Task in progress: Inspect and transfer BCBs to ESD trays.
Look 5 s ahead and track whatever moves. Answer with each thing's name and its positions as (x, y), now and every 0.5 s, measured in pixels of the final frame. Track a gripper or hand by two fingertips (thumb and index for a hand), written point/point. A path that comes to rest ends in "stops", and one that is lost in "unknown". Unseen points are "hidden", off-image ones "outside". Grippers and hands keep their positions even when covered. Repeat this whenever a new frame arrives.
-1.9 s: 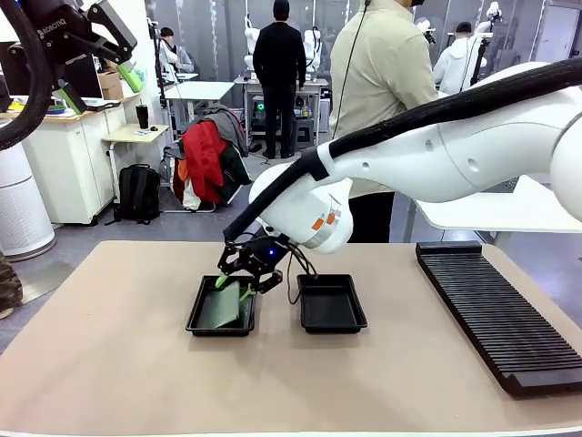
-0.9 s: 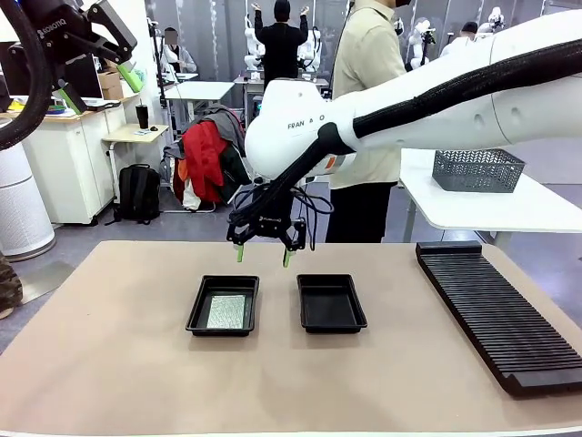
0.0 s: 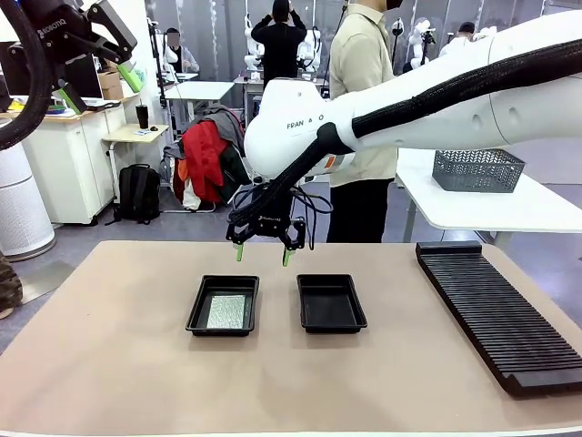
robot's left gripper: (137, 90)/(86, 110) (137, 90)/(86, 110) (137, 90)/(86, 110) (137, 90)/(86, 110) (137, 90)/(86, 110) (137, 90)/(86, 110) (137, 90)/(86, 110) (152, 133)/(105, 152) (177, 195)/(135, 213) (200, 227)/(159, 240) (203, 253)/(164, 260)
robot's right gripper: (283, 263)/(242, 257) (283, 263)/(242, 257) (283, 263)/(242, 257) (283, 263)/(242, 257) (283, 263)/(242, 257) (283, 263)/(242, 257) (283, 263)/(242, 257) (283, 263)/(242, 257) (290, 257)/(249, 246) (298, 266)/(260, 247) (298, 275)/(263, 253)

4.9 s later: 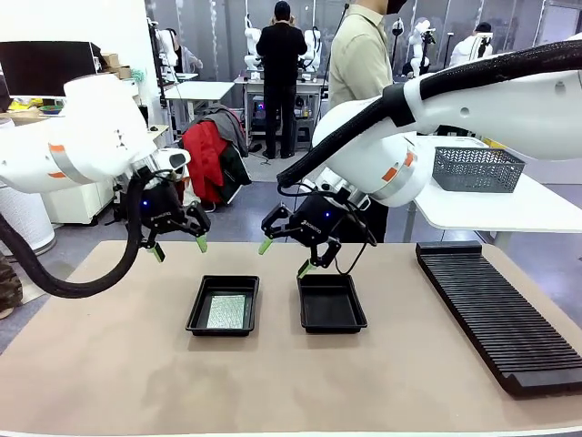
hand on the left: outside outside outside outside outside (453, 127)/(452, 134) outside outside (376, 207)/(373, 213) (376, 206)/(372, 212) outside
robot's left gripper: (204, 249)/(164, 258) (204, 266)/(166, 269) (212, 281)/(174, 281) (215, 295)/(178, 293) (217, 299)/(180, 297) (216, 300)/(181, 298) (216, 304)/(187, 304) (210, 305)/(191, 305) (204, 305)/(197, 305) (201, 304)/(200, 304) (199, 303)/(198, 303)

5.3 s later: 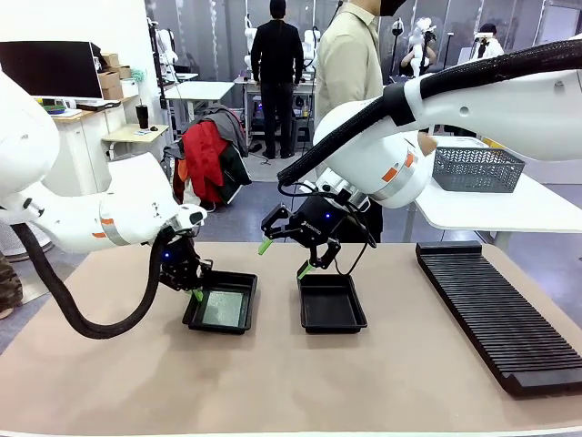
green circuit board: (223, 308) (204, 302) (157, 303) (117, 309) (109, 315) (109, 320) stops
black plastic tray: (221, 302) (201, 296) (153, 296) (111, 302) (103, 308) (103, 313) stops
hand on the left: (436, 142)/(432, 152) (471, 163)/(472, 173) (477, 168)/(479, 177) outside outside outside (452, 127)/(450, 136) (452, 126)/(450, 134) (453, 124)/(450, 131) outside outside
robot's left gripper: (199, 298)/(198, 299) (184, 292)/(183, 293) (135, 296)/(134, 296) (86, 301)/(85, 301) (82, 305)/(81, 305) (83, 310)/(82, 311) (88, 309)/(78, 312) (86, 304)/(56, 310) (65, 284)/(21, 286) (52, 263)/(5, 262) (52, 263)/(5, 262)

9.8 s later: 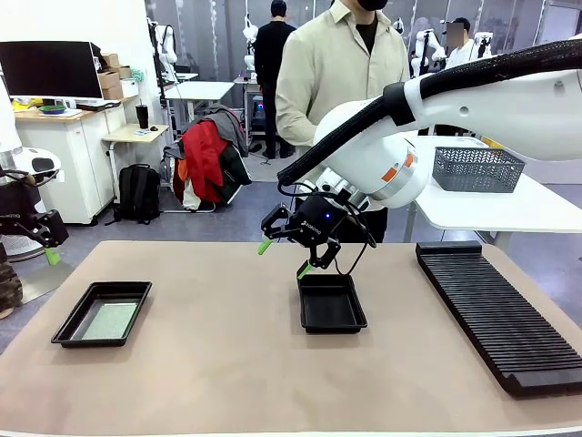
green circuit board: hidden (466, 203) (499, 280) (495, 293) stops
hand on the left: outside (305, 209)/(300, 217) (296, 209)/(292, 217) (294, 208)/(289, 215) (292, 207)/(287, 214) (285, 224)/(279, 231) (285, 234)/(280, 241) (311, 238)/(305, 244) (339, 225)/(335, 231) (373, 210)/(369, 215) (381, 214)/(377, 219)
hand on the right: outside (467, 191)/(475, 196) (499, 265)/(506, 269) (497, 279)/(502, 284) (495, 269)/(512, 281) (405, 220)/(410, 226) (394, 210)/(397, 216) outside (378, 173)/(379, 180) outside outside
robot's right gripper: (297, 274)/(262, 252) (297, 274)/(262, 252) (297, 274)/(262, 252) (297, 274)/(262, 252) (297, 274)/(262, 252) (298, 274)/(263, 252) (341, 260)/(303, 249) (425, 213)/(394, 217) (511, 175)/(508, 198) (549, 166)/(580, 191) (555, 161)/outside

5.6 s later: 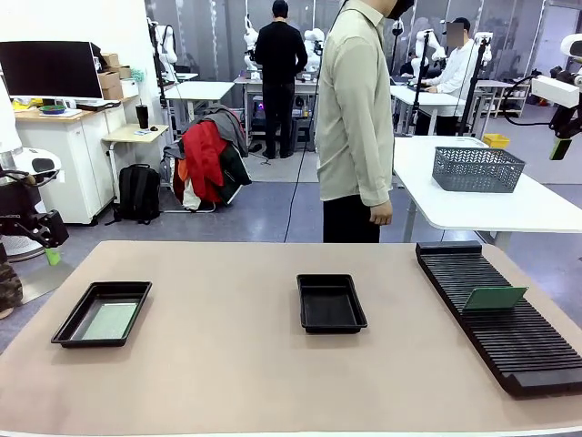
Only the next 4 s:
hand on the left: (390, 218)/(387, 224) (397, 206)/(393, 211) (387, 200)/(384, 206) (386, 199)/(383, 205) (387, 199)/(384, 205) (385, 200)/(382, 205) (383, 200)/(379, 206) (384, 202)/(381, 208) (386, 204)/(382, 210)
robot's right gripper: (555, 161)/outside (538, 179)/(575, 203) (519, 218)/(550, 245) (498, 247)/(525, 276) (485, 265)/(508, 295) (484, 272)/(506, 301) (487, 277)/(504, 301) (491, 284)/(501, 298) (494, 292)/(497, 297)

